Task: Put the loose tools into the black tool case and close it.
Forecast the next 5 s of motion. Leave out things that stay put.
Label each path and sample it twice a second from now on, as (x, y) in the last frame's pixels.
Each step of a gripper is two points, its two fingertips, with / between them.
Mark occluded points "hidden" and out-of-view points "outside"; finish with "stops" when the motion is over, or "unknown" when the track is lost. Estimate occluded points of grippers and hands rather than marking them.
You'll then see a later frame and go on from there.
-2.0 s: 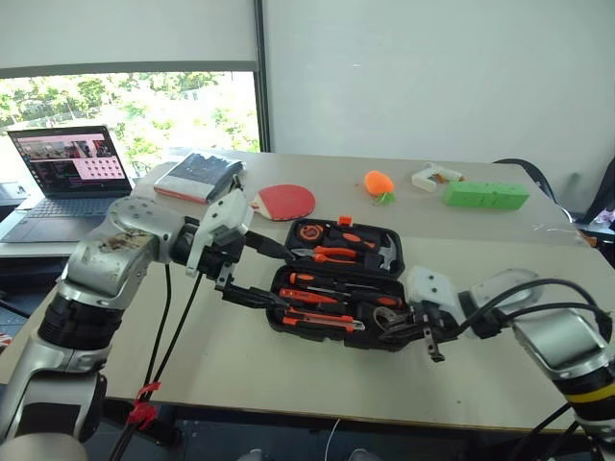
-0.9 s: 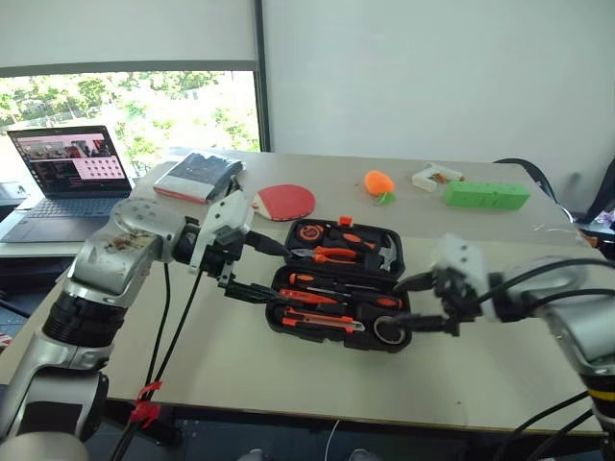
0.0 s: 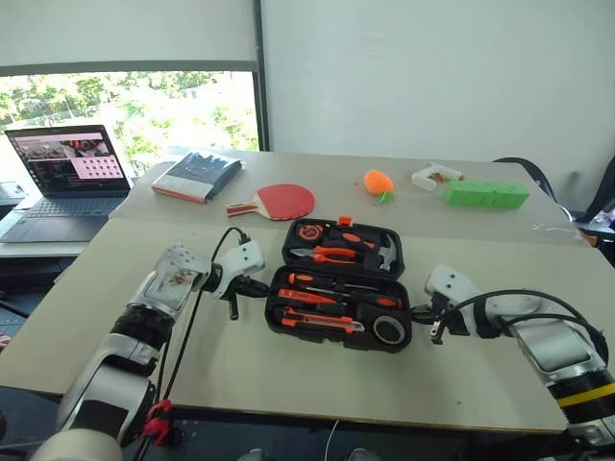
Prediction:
black tool case: (339, 286) (331, 300) (328, 309) (329, 312) (327, 337) (327, 343) (327, 343) (329, 334) (334, 319) (338, 305) (338, 296)
black tape roll: (389, 330) (384, 347) (383, 357) (383, 362) (390, 388) (392, 395) (393, 396) (394, 389) (395, 377) (397, 365) (388, 361)
left gripper: (269, 288)/(268, 293) (252, 328)/(250, 331) (235, 340)/(233, 343) (251, 324)/(249, 328) (248, 351)/(245, 355) (250, 332)/(248, 336) (257, 307)/(255, 310) (262, 294)/(260, 298) (267, 280)/(265, 285) (271, 267)/(269, 272) (277, 258)/(274, 263)
right gripper: (409, 311)/(409, 316) (408, 341)/(408, 345) (409, 353)/(409, 357) (405, 334)/(405, 339) (407, 353)/(407, 358) (402, 336)/(403, 340) (394, 309)/(395, 314) (392, 298)/(393, 303) (397, 287)/(398, 292) (402, 277)/(403, 281) (405, 277)/(406, 282)

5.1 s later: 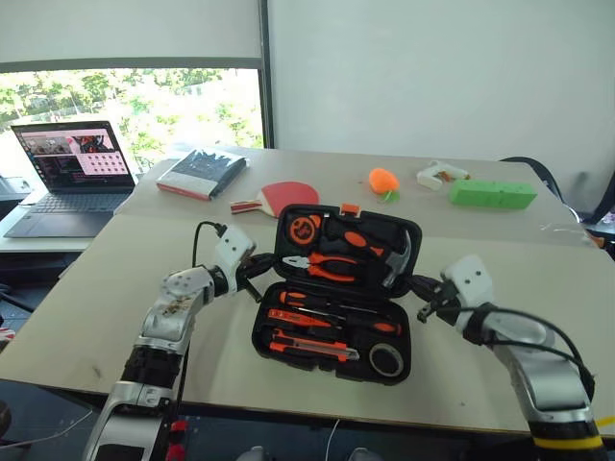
black tool case: (338, 295) (331, 302) (322, 323) (307, 342) (311, 344) (316, 340) (323, 331) (321, 332) (324, 332) (320, 328) (315, 325)
black tape roll: (386, 360) (376, 367) (362, 380) hidden hidden hidden hidden hidden hidden hidden hidden
left gripper: (278, 256)/(275, 261) (267, 262)/(265, 268) (258, 270)/(267, 286) (177, 330)/(189, 366) (229, 288)/(231, 308) (273, 277)/(272, 284) (272, 300)/(269, 305) (308, 311)/(304, 316) (313, 315)/(308, 320) (315, 316)/(311, 322) (301, 299)/(298, 316)
right gripper: (406, 278)/(406, 282) (406, 289)/(402, 296) (405, 313)/(386, 327) (420, 368)/(403, 421) (382, 419)/(386, 439) (365, 395)/(364, 400) (383, 356)/(383, 360) (353, 380)/(352, 384) (332, 374)/(332, 377) (331, 368)/(330, 372) (370, 340)/(365, 356)

